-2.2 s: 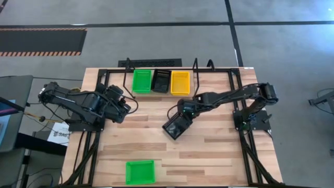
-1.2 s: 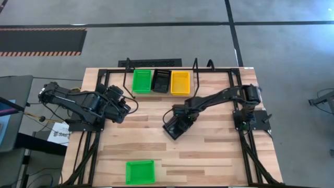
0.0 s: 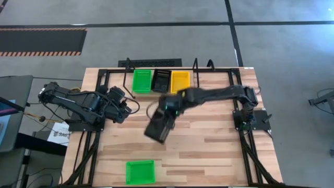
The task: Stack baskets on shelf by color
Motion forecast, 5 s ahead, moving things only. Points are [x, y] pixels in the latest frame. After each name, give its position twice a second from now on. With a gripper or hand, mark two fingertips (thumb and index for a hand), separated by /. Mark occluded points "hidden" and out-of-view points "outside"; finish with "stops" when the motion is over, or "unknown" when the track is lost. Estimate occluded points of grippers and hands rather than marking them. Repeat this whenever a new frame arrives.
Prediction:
black plastic basket: [159, 128] [168, 88] [166, 78] [163, 80] [163, 79] [169, 82] [162, 81] [161, 77] [160, 76] [160, 79] [164, 80]
human hand: outside outside outside [187, 187]/[180, 180] [186, 186]/[179, 178] [189, 187]/[184, 180] [181, 187]/[175, 181] [184, 185]/[176, 175] [184, 184]/[177, 174] [184, 184]/[177, 174] [188, 184]/[182, 175]
robot's right gripper: [167, 116]/[167, 116] [184, 68]/[184, 68] [170, 69]/[170, 69] [165, 71]/[165, 71] [164, 70]/[164, 70] [171, 74]/[171, 74] [162, 70]/[162, 70] [163, 65]/[163, 65] [162, 65]/[162, 65] [162, 69]/[162, 69] [166, 71]/[166, 71]

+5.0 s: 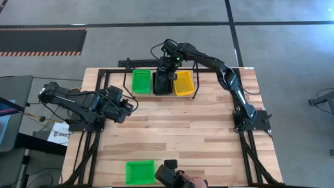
human hand: [188, 184]/[182, 175] [187, 185]/[180, 176] [186, 185]/[179, 176] [186, 186]/[179, 177] [186, 187]/[179, 178] [186, 186]/[179, 178] [185, 185]/[177, 176] [184, 185]/[176, 174] [181, 186]/[174, 176] stops

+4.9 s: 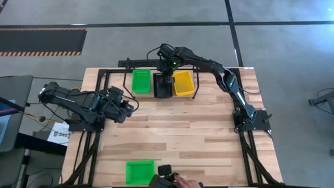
robot's right gripper: [163, 74]/[163, 72] [161, 70]/[161, 68] [161, 71]/[161, 68] [161, 71]/[161, 69] [162, 70]/[162, 68] [161, 70]/[162, 69] [161, 72]/[161, 70] [162, 75]/[162, 73] [159, 71]/[159, 70] [163, 98]/[163, 97] [161, 93]/[162, 92]

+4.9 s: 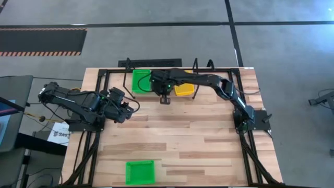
robot's left gripper: [123, 100]/[128, 103] [123, 99]/[128, 103] [123, 100]/[128, 103] [123, 99]/[129, 102] [123, 99]/[129, 102] [123, 99]/[129, 102] [123, 99]/[129, 102] [122, 100]/[127, 104] [128, 123]/[132, 126] [133, 137]/[134, 142] [139, 144]/[140, 148]
robot's right gripper: [161, 93]/[161, 93] [163, 95]/[163, 95] [173, 75]/[173, 75] [175, 78]/[175, 78] [174, 75]/[174, 75] [174, 71]/[174, 71] [172, 74]/[172, 74] [171, 69]/[171, 69] [188, 69]/[188, 68] [197, 88]/[197, 88] [206, 118]/[206, 118]

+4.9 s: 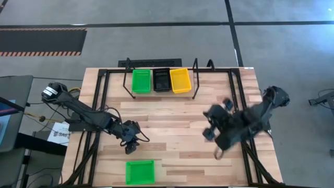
green plastic basket: [140, 172] [140, 172] [141, 173] [141, 173] [141, 173] [140, 173] [150, 150] [149, 101] [146, 77] stops
robot's left gripper: [138, 140]/[139, 144] [140, 158]/[140, 162] [139, 160]/[138, 162] [135, 163]/[134, 165] [134, 161]/[134, 166] [135, 163]/[135, 167] [146, 145]/[146, 145] [137, 99]/[137, 99] [136, 78]/[136, 78] [133, 77]/[133, 77] [140, 81]/[140, 81]
robot's right gripper: [204, 111]/[204, 111] [211, 129]/[211, 129] [209, 126]/[209, 126] [209, 126]/[209, 126] [209, 125]/[209, 125] [209, 125]/[209, 125] [209, 125]/[209, 125] [206, 118]/[206, 118] [203, 108]/[203, 108] [216, 84]/[216, 84] [233, 75]/[233, 75]

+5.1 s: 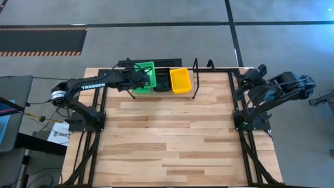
green plastic basket: [144, 75] [141, 75] [141, 76] [141, 77] [144, 81] stops
robot's left gripper: [139, 82]/[139, 82] [135, 82]/[135, 82] [133, 80]/[133, 80] [133, 80]/[133, 80] [136, 86]/[136, 86] [138, 85]/[138, 85] [137, 85]/[137, 85] [136, 84]/[139, 85] [136, 85]/[139, 85] [132, 78]/[136, 79] [133, 85]/[135, 86]
robot's right gripper: [235, 74]/[235, 74] [240, 72]/[240, 72] [240, 72]/[240, 72] [240, 72]/[240, 72] [240, 72]/[240, 72] [238, 74]/[238, 74] [238, 74]/[238, 74] [238, 74]/[238, 74] [238, 74]/[238, 74] [237, 74]/[237, 74] [229, 79]/[229, 79]

